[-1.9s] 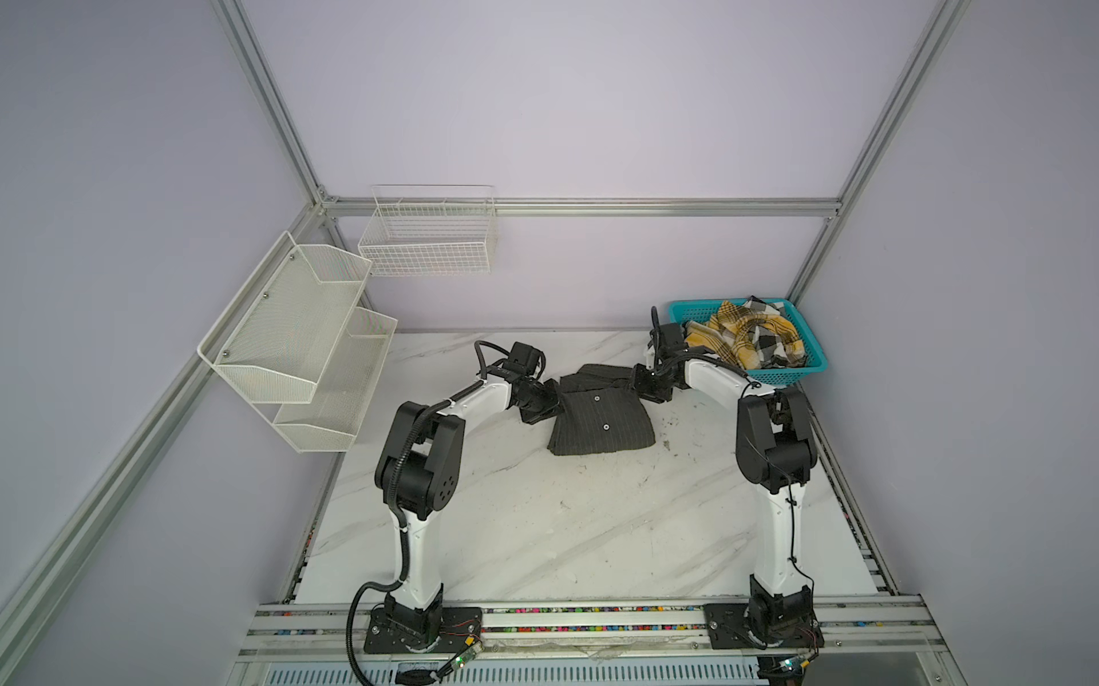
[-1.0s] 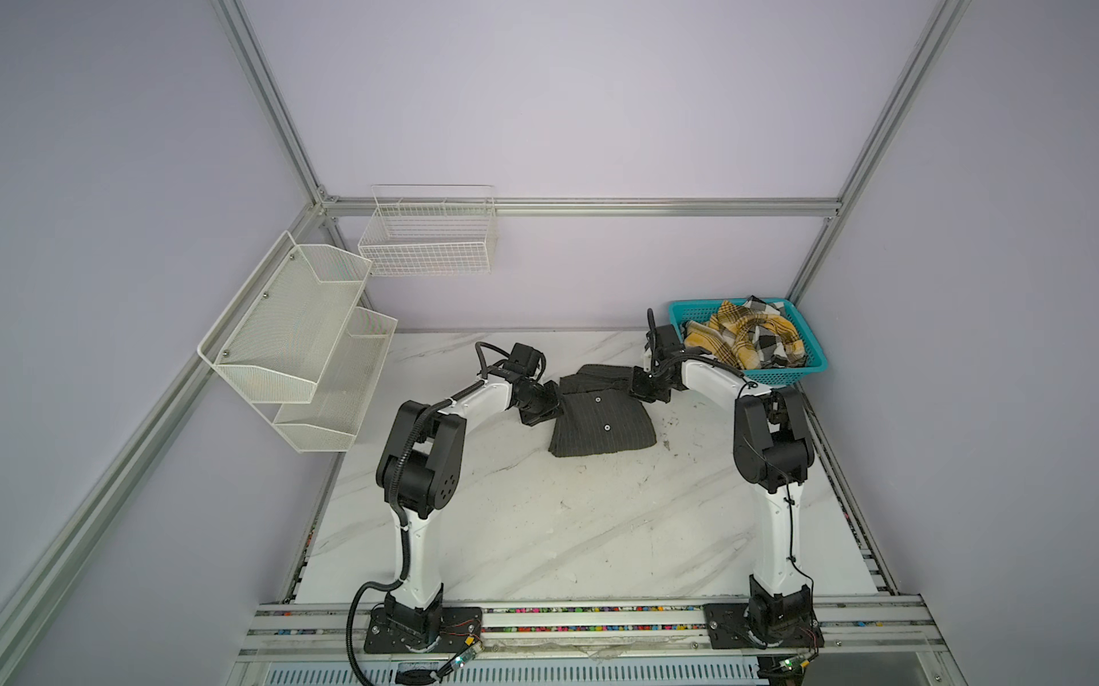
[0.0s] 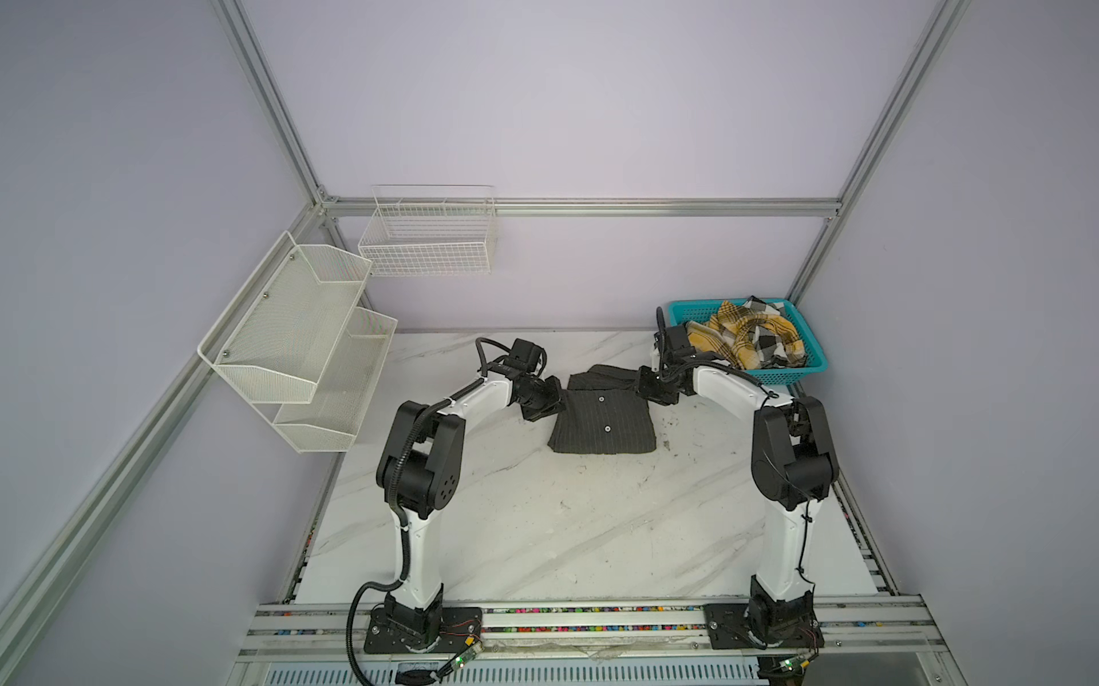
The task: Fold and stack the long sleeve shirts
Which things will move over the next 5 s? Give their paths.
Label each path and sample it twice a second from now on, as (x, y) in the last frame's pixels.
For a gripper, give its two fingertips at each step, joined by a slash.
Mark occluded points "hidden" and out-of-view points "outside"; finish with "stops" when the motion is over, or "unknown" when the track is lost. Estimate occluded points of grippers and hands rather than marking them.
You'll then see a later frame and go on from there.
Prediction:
dark pinstriped shirt: (603, 412) (604, 410) (612, 398) (616, 393) (606, 404) (588, 425) (591, 432) stops
robot's left gripper: (565, 408)/(566, 407) (566, 407)/(566, 407) (588, 363)/(590, 362) (562, 359)/(583, 348) (590, 409)/(598, 406) (558, 482)/(565, 479) (532, 424)/(545, 417) (554, 402)/(565, 398) (537, 488)/(548, 483) (548, 402)/(561, 396) (556, 409)/(566, 404)
robot's right gripper: (630, 391)/(643, 395) (633, 398)/(633, 398) (654, 361)/(655, 362) (652, 364)/(673, 371) (636, 387)/(649, 390) (612, 433)/(622, 433) (619, 440)/(631, 442) (619, 438)/(628, 441) (605, 405)/(616, 407) (613, 402)/(623, 403) (626, 437)/(630, 438)

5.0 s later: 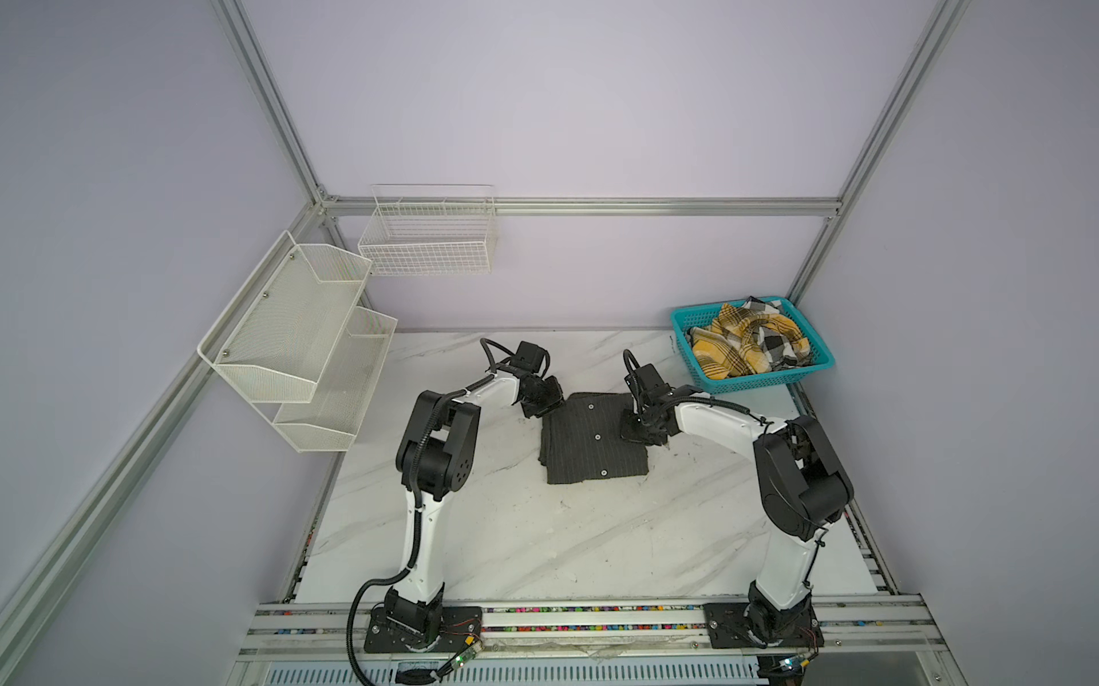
dark pinstriped shirt: (594, 437) (586, 473) stops
robot's left gripper: (556, 409)/(566, 404) (538, 446)/(549, 440) (535, 444)/(548, 436) (538, 450)/(548, 443) (552, 424)/(567, 416) (560, 493)/(571, 487) (557, 498)/(570, 490) (523, 490)/(547, 471) (534, 499)/(550, 484) (547, 496)/(552, 492) (554, 481)/(554, 481)
robot's right gripper: (626, 437)/(630, 438) (635, 471)/(639, 472) (604, 417)/(607, 417) (598, 424)/(598, 424) (623, 412)/(627, 412) (639, 485)/(639, 485) (641, 500)/(641, 500) (629, 480)/(630, 480) (628, 492)/(628, 492) (626, 492)/(626, 492) (621, 484)/(622, 484)

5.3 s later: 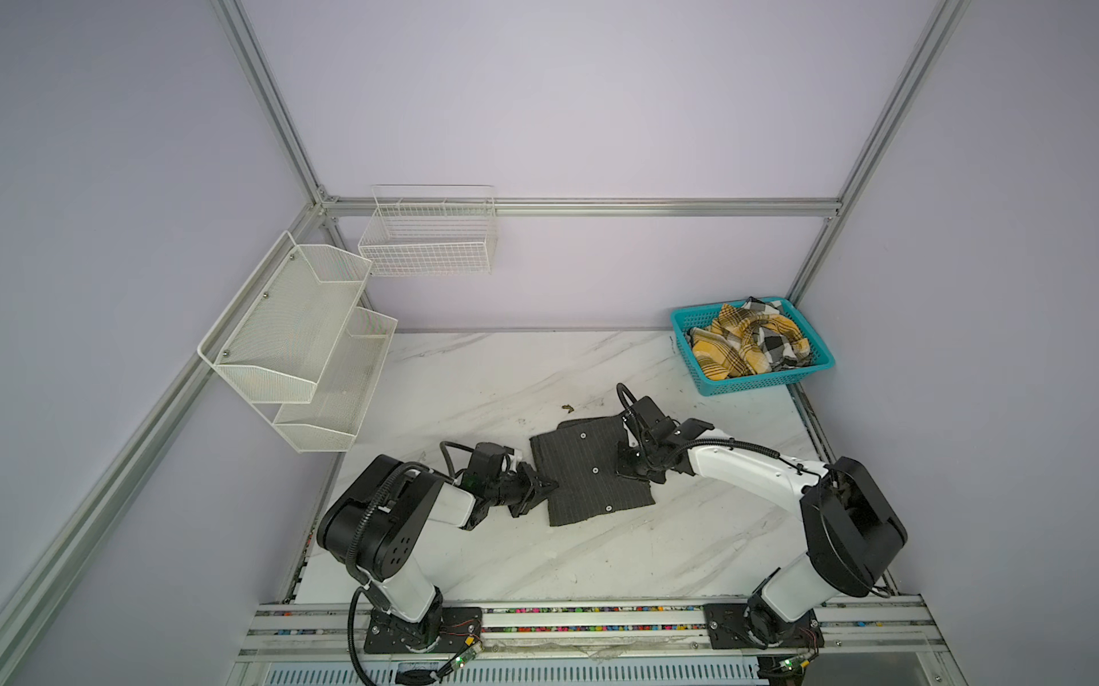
robot's left gripper: (555, 491)/(557, 487) (531, 477)/(544, 464) (555, 444)/(565, 436) (549, 440)/(556, 434) (535, 424)/(553, 411) (507, 477)/(535, 460) (518, 492)/(544, 473) (526, 487)/(549, 468) (533, 485)/(555, 466) (540, 493)/(557, 475) (558, 483)/(566, 473)
robot's right gripper: (615, 472)/(618, 473) (606, 460)/(609, 460) (612, 417)/(614, 418) (621, 433)/(621, 433) (625, 410)/(634, 412) (639, 449)/(647, 451) (639, 474)/(643, 475) (629, 465)/(631, 465) (624, 476)/(624, 476) stops

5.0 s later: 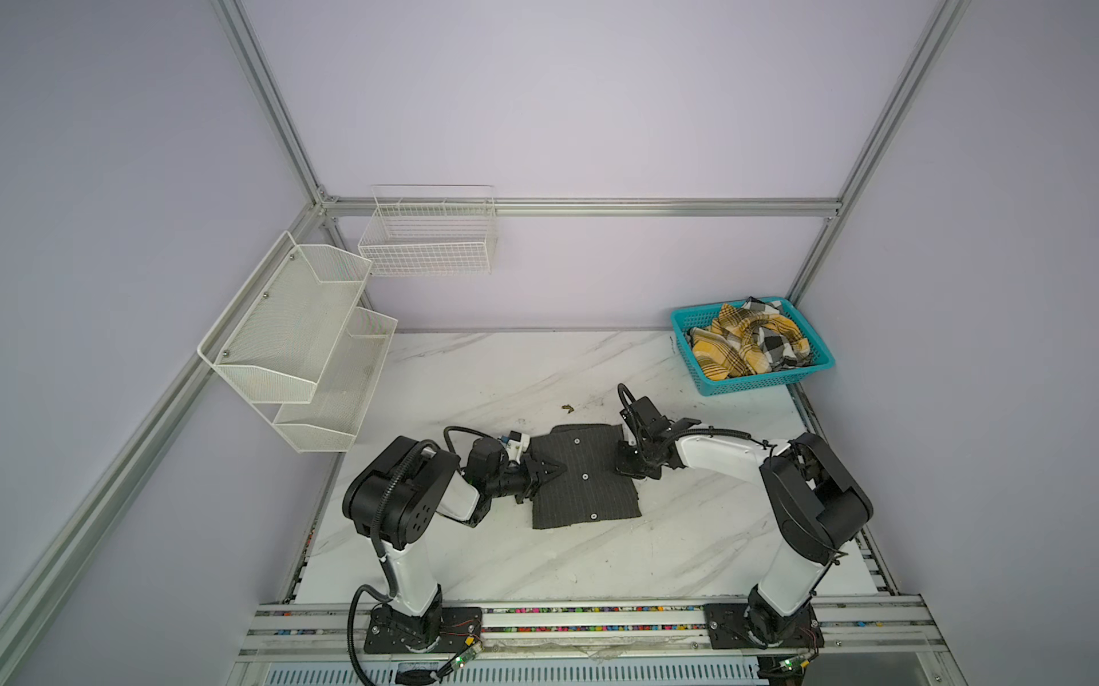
dark pinstriped shirt: (582, 475) (573, 474) (515, 461) (470, 460) (538, 474) (534, 477) (534, 477) (554, 483) stops
robot's left gripper: (558, 483)/(566, 473) (557, 484)/(558, 483) (501, 439)/(502, 438) (458, 449)/(460, 449) (620, 469)/(656, 475) (476, 453)/(504, 439) (483, 492)/(502, 477) (509, 490)/(532, 481) (500, 469)/(525, 457) (516, 443)/(532, 434) (510, 446)/(530, 437)
robot's right gripper: (618, 471)/(618, 471) (622, 467)/(622, 467) (632, 430)/(632, 430) (657, 439)/(657, 439) (695, 421)/(713, 429) (608, 464)/(625, 465) (559, 489)/(576, 488) (594, 503)/(604, 503) (578, 438)/(596, 440) (568, 435)/(584, 435) (565, 438)/(576, 438)

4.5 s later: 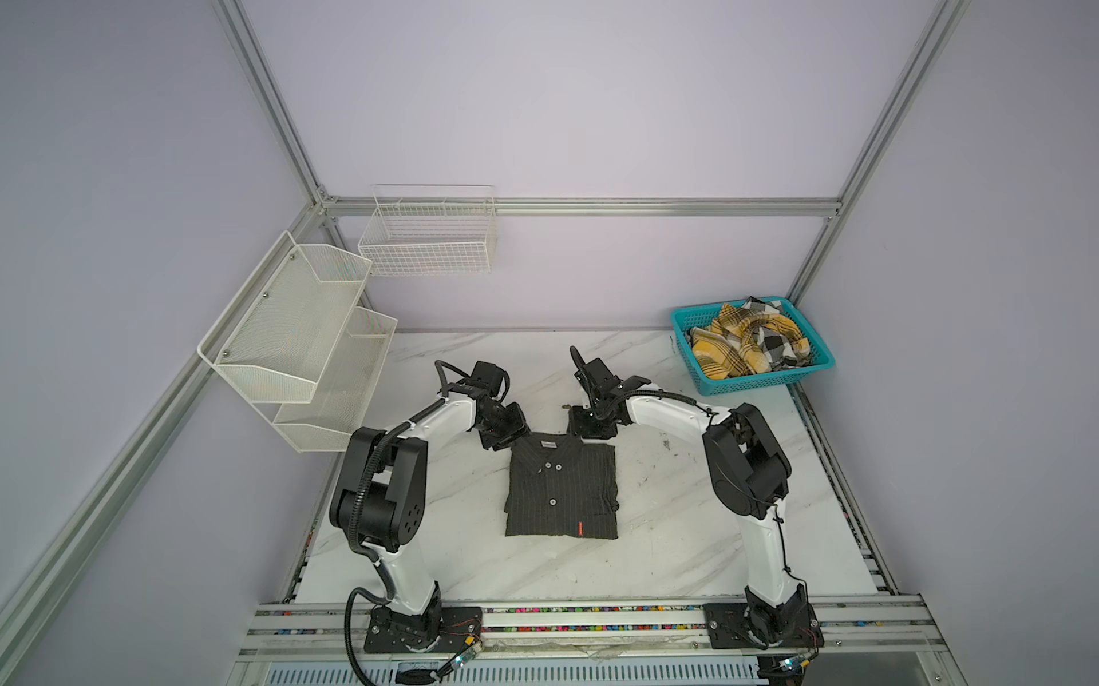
robot's left gripper: (517, 442)/(532, 434) (510, 447)/(529, 438) (521, 437)/(527, 435) (542, 427)/(543, 427) (524, 433)/(546, 427) (540, 453)/(549, 450) (543, 458)/(550, 456) (541, 463)/(548, 461) (538, 470)/(545, 467) (537, 463)/(553, 456) (566, 433)/(574, 429)
robot's right gripper: (567, 434)/(584, 435) (565, 438)/(575, 438) (575, 432)/(575, 432) (596, 432)/(597, 432) (592, 427)/(610, 429) (605, 483)/(613, 484) (601, 490)/(607, 491) (603, 491)/(606, 492) (616, 483)/(616, 483) (618, 489)/(629, 491) (603, 494)/(613, 496)

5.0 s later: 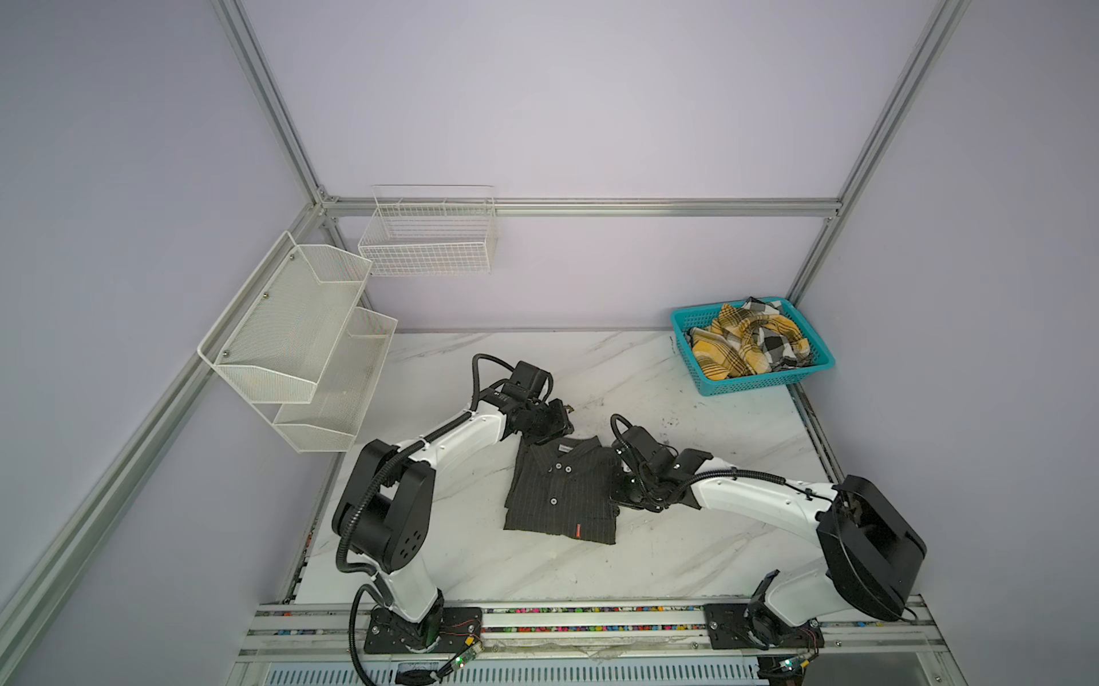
robot's left gripper: (566, 433)/(574, 429) (583, 453)/(587, 451) (591, 465)/(598, 463) (578, 454)/(595, 448) (560, 475)/(566, 472) (551, 478)/(567, 470) (488, 461)/(515, 445) (495, 506)/(520, 487) (505, 503)/(529, 485) (497, 511)/(526, 493) (501, 502)/(527, 481)
robot's right gripper: (603, 494)/(613, 496) (610, 502)/(610, 502) (630, 514)/(630, 514) (620, 467)/(628, 469) (596, 491)/(599, 492) (602, 486)/(609, 487) (591, 461)/(596, 461) (583, 481)/(583, 481) (578, 449)/(586, 449) (609, 478)/(622, 479) (619, 506)/(633, 507)

